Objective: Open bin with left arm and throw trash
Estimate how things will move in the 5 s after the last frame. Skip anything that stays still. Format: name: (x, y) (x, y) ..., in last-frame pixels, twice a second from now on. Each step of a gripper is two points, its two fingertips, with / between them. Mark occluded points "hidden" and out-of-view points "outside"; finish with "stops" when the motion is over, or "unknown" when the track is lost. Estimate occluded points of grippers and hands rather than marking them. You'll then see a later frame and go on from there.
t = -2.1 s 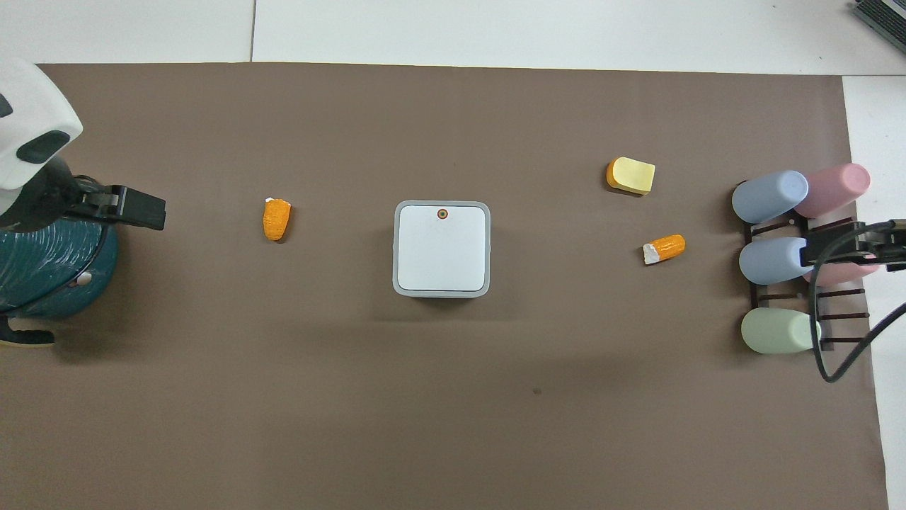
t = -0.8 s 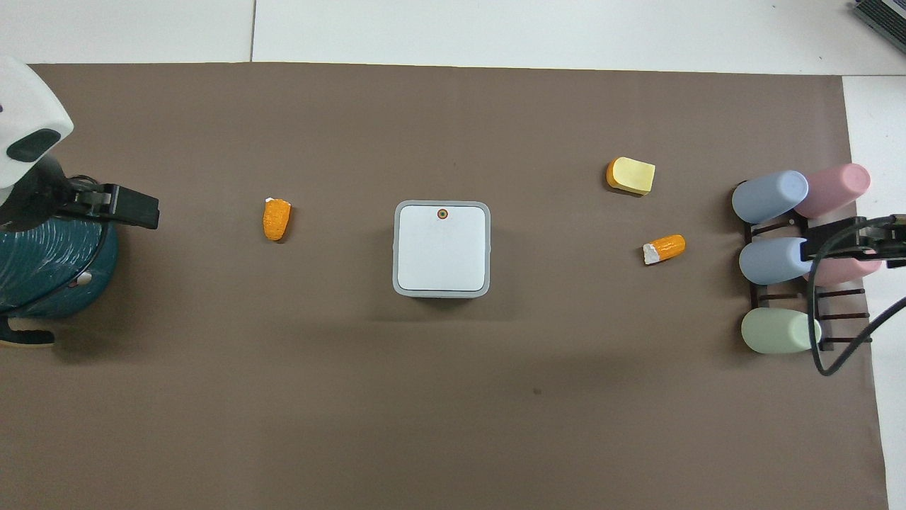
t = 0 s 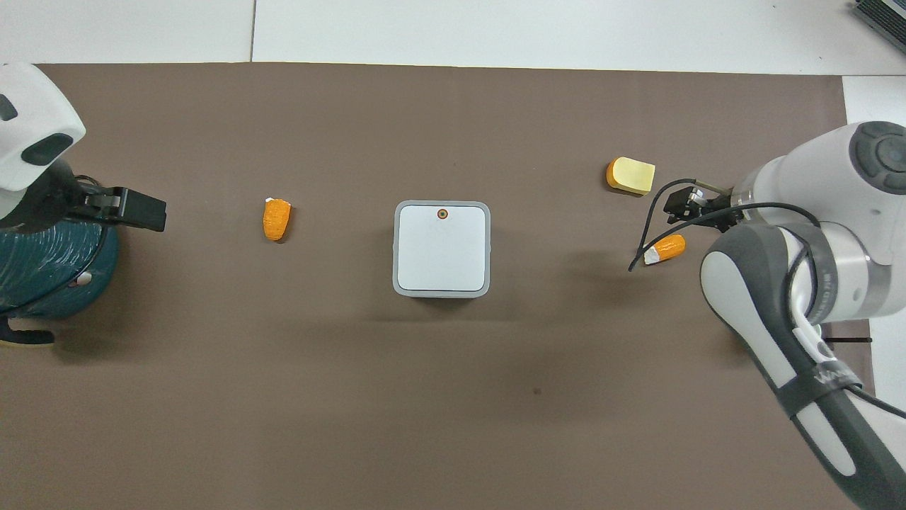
orange scrap with white end: (664, 249) (664, 249) (664, 249) (664, 249) (669, 245) (685, 234) (693, 235) (673, 239) (662, 240) (658, 241) (626, 235)
robot's left gripper: (155, 219)/(75, 213) (236, 221)/(177, 221) (330, 212)/(318, 216) (387, 190)/(381, 195) (408, 193)/(408, 194) (428, 205)/(428, 206) (437, 210)/(436, 210) (439, 212)/(439, 213) (439, 212)/(439, 213) (433, 206)/(432, 206) (374, 206)/(373, 207)
robot's right gripper: (725, 242)/(672, 218) (699, 251)/(653, 226) (690, 259)/(647, 234) (673, 258)/(650, 245) (678, 245)/(659, 235) (692, 225)/(671, 215) (716, 234)/(692, 223) (687, 234)/(662, 224) (671, 233)/(646, 223) (670, 233)/(645, 223) (640, 224)/(615, 214)

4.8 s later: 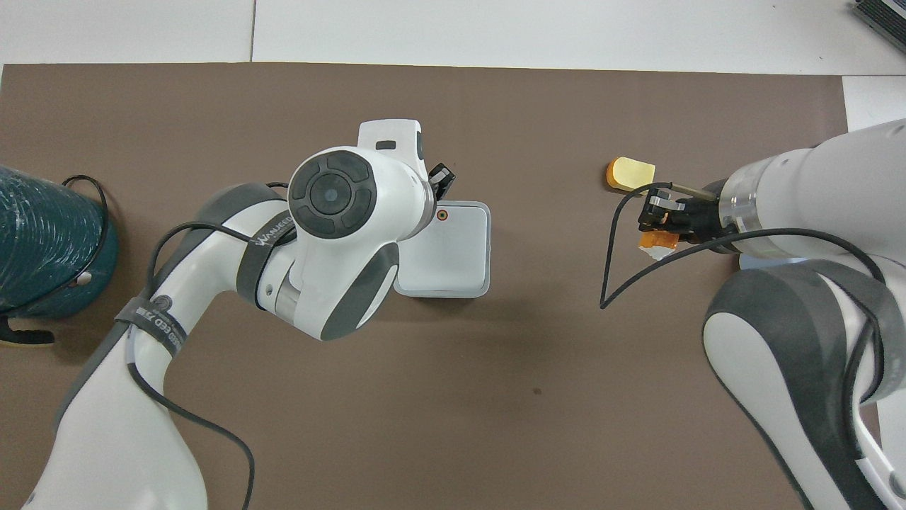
white bin lid: (442, 248) (441, 268) (440, 276) stops
orange scrap with white end: (658, 241) (568, 225) (486, 220) (441, 235) (424, 252) (433, 256) (442, 256) stops
tapered orange scrap: hidden (276, 218) (276, 218) (276, 218) (276, 218) (276, 218) (278, 219) (282, 220) (279, 205) (307, 204) (378, 232)
robot's left gripper: (399, 201)/(399, 201) (333, 203)/(332, 203) (272, 169)/(224, 178) (267, 174)/(212, 178) (282, 204)/(232, 201) (289, 215)/(246, 211) (301, 217)/(263, 213) (295, 217)/(272, 215) (289, 203)/(270, 201) (341, 205)/(320, 204) (425, 236)/(404, 238)
robot's right gripper: (664, 232)/(639, 223) (581, 208)/(558, 199) (494, 210)/(471, 204) (452, 226)/(430, 220) (454, 240)/(401, 225) (509, 201)/(453, 183) (629, 149)/(572, 141) (671, 139)/(620, 151) (654, 142)/(611, 165) (655, 152)/(622, 186) (641, 164)/(622, 185)

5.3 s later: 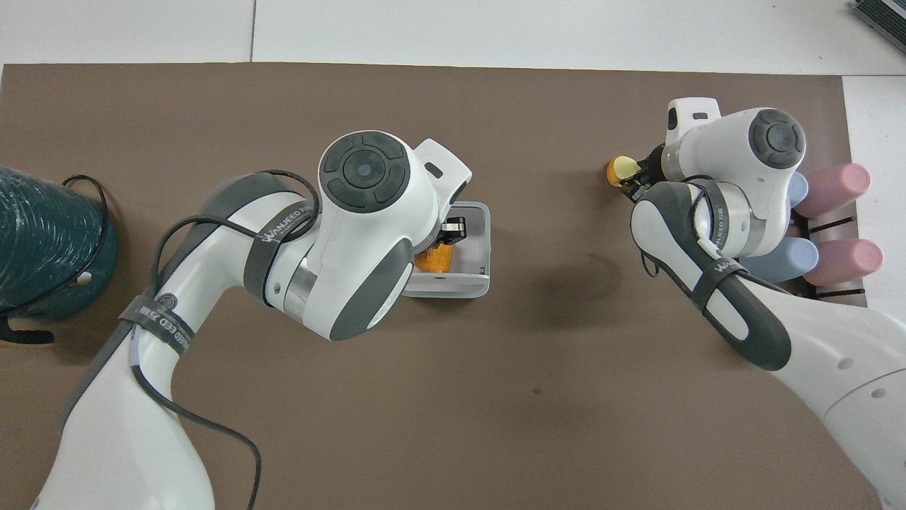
yellow scrap with orange end: (628, 174) (631, 160) (637, 155) (524, 180) (479, 203) (465, 220) (455, 250) (462, 261) stops
robot's left gripper: (437, 241)/(415, 244) (450, 237)/(406, 242) (400, 206)/(352, 214) (228, 183)/(176, 185) (145, 199)/(87, 196) (138, 241)/(71, 237) (149, 250)/(78, 246) (149, 247)/(72, 242) (149, 237)/(72, 232) (139, 226)/(61, 219) (139, 225)/(60, 219)
robot's right gripper: (630, 172)/(626, 176) (631, 163)/(628, 165) (609, 158)/(605, 159) (515, 185)/(511, 185) (460, 217)/(456, 217) (452, 238)/(448, 238) (463, 244)/(438, 241) (480, 244)/(424, 236) (544, 196)/(486, 185) (681, 161)/(618, 151) (813, 189)/(737, 177)

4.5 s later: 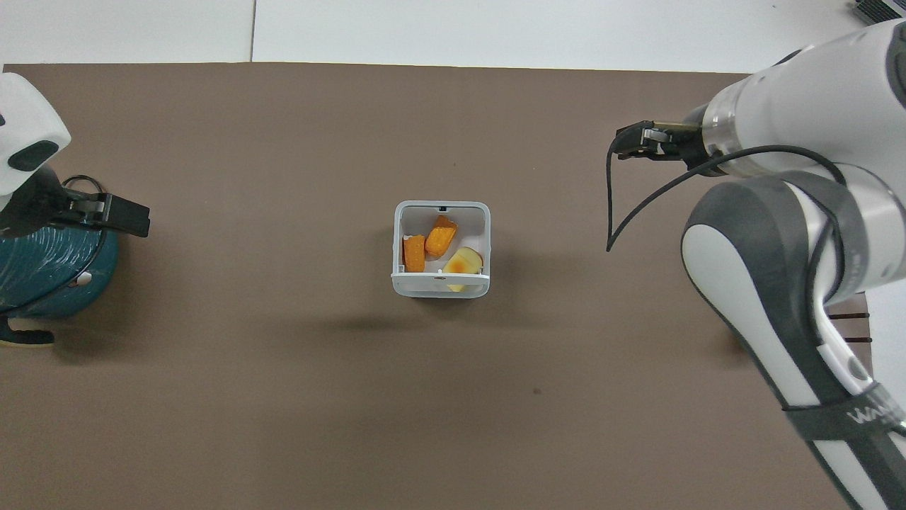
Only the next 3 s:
robot's right gripper: (689, 162)/(625, 151) (826, 192)/(748, 180) outside/(844, 240) (901, 255)/(819, 249) stops

